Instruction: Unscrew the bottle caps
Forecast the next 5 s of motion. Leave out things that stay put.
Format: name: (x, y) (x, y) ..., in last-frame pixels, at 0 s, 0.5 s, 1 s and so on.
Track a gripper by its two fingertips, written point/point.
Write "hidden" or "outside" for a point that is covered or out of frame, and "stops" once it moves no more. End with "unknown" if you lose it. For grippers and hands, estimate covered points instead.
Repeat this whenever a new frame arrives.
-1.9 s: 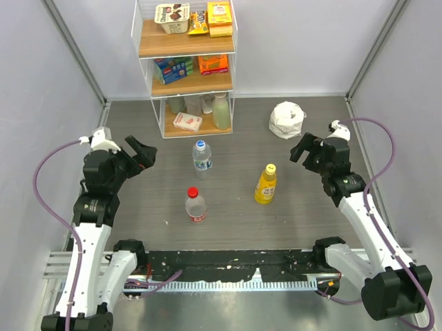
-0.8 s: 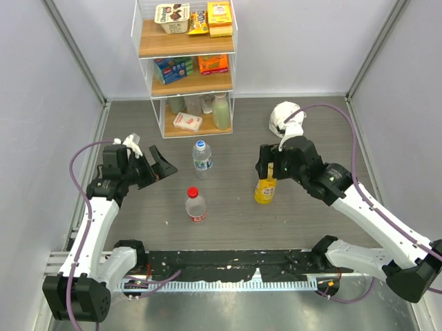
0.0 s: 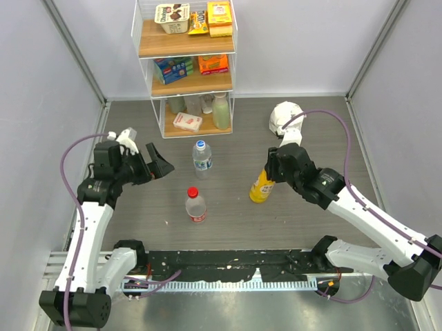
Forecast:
yellow juice bottle with yellow cap: (263, 185) (240, 166) (217, 169) (218, 164) (220, 159) (221, 159) (223, 161) stops
clear bottle with red cap and red label: (195, 206) (195, 206) (193, 208) (188, 229) (183, 251) (185, 244) (190, 233) (190, 233) (185, 234) stops
robot's left gripper: (153, 173)/(173, 167) (158, 148)/(176, 149) (187, 143)/(198, 151) (213, 155)/(226, 168) (215, 162)/(227, 172) (217, 166)/(228, 176) (218, 169)/(229, 179) (216, 174)/(227, 182) (217, 175)/(226, 183) (210, 175)/(222, 181) (211, 178)/(225, 183)
robot's right gripper: (267, 167)/(276, 166) (246, 145)/(255, 142) (230, 142)/(237, 139) (235, 124)/(240, 124) (238, 122)/(242, 123) (237, 126)/(241, 126) (237, 128)/(242, 129) (237, 129)/(242, 130) (237, 131)/(242, 132) (237, 119)/(251, 125) (232, 118)/(245, 126)

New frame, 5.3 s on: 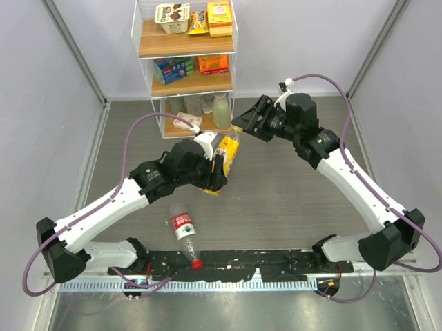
yellow juice bottle with yellow cap: (223, 163) (226, 163) (228, 163) (229, 164) (230, 165) (231, 169) (230, 178) (236, 181) (237, 182) (233, 179) (230, 173)
robot's left gripper: (212, 176)/(226, 181) (210, 175)/(226, 181) (209, 174)/(226, 181) (208, 174)/(224, 181) (209, 175)/(225, 182) (209, 179)/(226, 187) (216, 188)/(232, 196) (235, 194)/(247, 204) (232, 195)/(244, 204) (222, 194)/(236, 202) (213, 185)/(230, 191)
robot's right gripper: (233, 122)/(243, 129) (232, 123)/(245, 130) (230, 128)/(243, 134) (234, 127)/(244, 132) (238, 129)/(244, 133) (239, 132)/(245, 135) (237, 137)/(239, 138) (243, 139)/(241, 135) (242, 136)/(242, 130) (243, 121)/(255, 120) (244, 128)/(262, 135)

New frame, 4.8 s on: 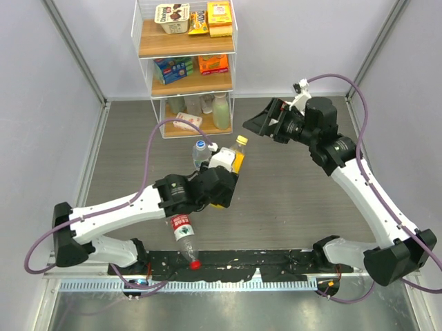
yellow juice bottle with yellow cap: (229, 173) (232, 173) (233, 174) (233, 175) (228, 183) (230, 185) (231, 184) (229, 184) (229, 184) (232, 183) (235, 183)
robot's left gripper: (214, 186)/(230, 193) (212, 185)/(229, 192) (213, 186)/(229, 194) (213, 186)/(229, 194) (212, 195)/(228, 203) (222, 198)/(238, 205) stops
robot's right gripper: (245, 124)/(262, 130) (242, 137)/(257, 143) (244, 142)/(250, 145) (242, 143)/(248, 145) (236, 148)/(239, 148) (237, 149)/(237, 146) (238, 146)/(238, 141) (234, 136)/(244, 131) (231, 148)/(236, 147) (240, 149)/(244, 150) (242, 147)/(246, 148)

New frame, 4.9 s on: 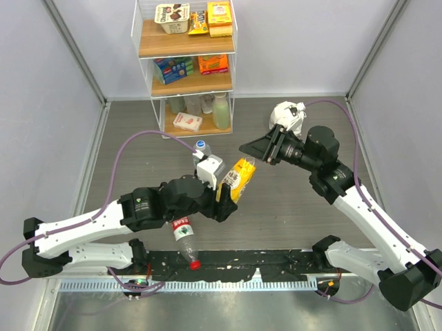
yellow juice bottle with yellow cap: (235, 183) (234, 182) (231, 182) (231, 187) (239, 192) (232, 188) stops
robot's left gripper: (220, 195)/(236, 204) (222, 195)/(238, 204) (216, 195)/(232, 203) (203, 209)/(219, 216) (220, 203)/(237, 211) (212, 201)/(230, 208) (216, 200)/(234, 209) (219, 198)/(238, 205) (218, 197)/(236, 204) (219, 199)/(237, 205) (217, 201)/(235, 207)
robot's right gripper: (242, 147)/(245, 148) (242, 146)/(246, 147) (236, 135)/(247, 140) (241, 144)/(257, 146) (245, 148)/(263, 150) (244, 149)/(261, 151) (235, 154)/(251, 155) (236, 152)/(249, 155) (236, 150)/(247, 153) (239, 150)/(245, 152) (236, 153)/(241, 154)

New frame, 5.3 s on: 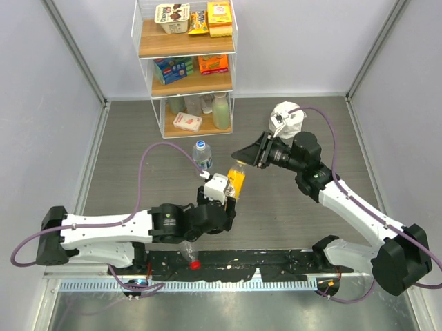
yellow juice bottle with yellow cap: (230, 191) (235, 194) (237, 193) (237, 185) (240, 169) (238, 170) (238, 171) (237, 176) (237, 183) (241, 188) (242, 189)
robot's left gripper: (218, 205)/(235, 212) (232, 209)/(246, 218) (229, 209)/(242, 218) (225, 200)/(241, 207) (226, 185)/(244, 190) (224, 185)/(242, 190) (224, 185)/(242, 191) (224, 191)/(242, 197) (229, 197)/(245, 205) (234, 198)/(248, 207) (233, 203)/(247, 211)
robot's right gripper: (233, 155)/(236, 155) (236, 155)/(235, 152) (236, 150)/(239, 146) (242, 123)/(260, 125) (238, 131)/(262, 133) (241, 135)/(253, 137) (241, 136)/(249, 137) (241, 141)/(246, 141) (240, 146)/(241, 144) (243, 146)/(241, 143) (242, 139)/(247, 132)

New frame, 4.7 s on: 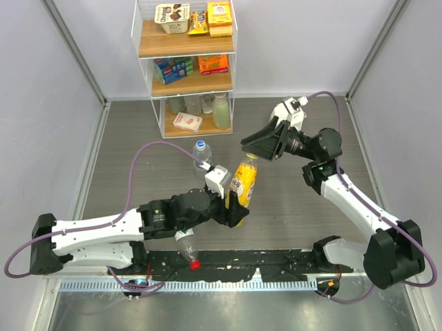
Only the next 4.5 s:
yellow juice bottle with yellow cap: (242, 190) (240, 185) (235, 178) (236, 180) (236, 180) (237, 182) (240, 187) (243, 191) stops
robot's left gripper: (234, 201)/(248, 209) (228, 200)/(243, 208) (221, 193)/(239, 199) (220, 191)/(238, 197) (220, 191)/(238, 197) (222, 194)/(240, 201) (231, 201)/(248, 209) (240, 205)/(255, 214) (235, 205)/(250, 213) (231, 211)/(246, 220)
robot's right gripper: (243, 146)/(241, 140) (244, 128)/(257, 126) (240, 134)/(262, 134) (239, 141)/(255, 142) (238, 144)/(246, 145) (241, 147)/(248, 147) (239, 150)/(243, 148) (240, 154)/(241, 150) (243, 151)/(245, 149) (245, 133)/(256, 129)

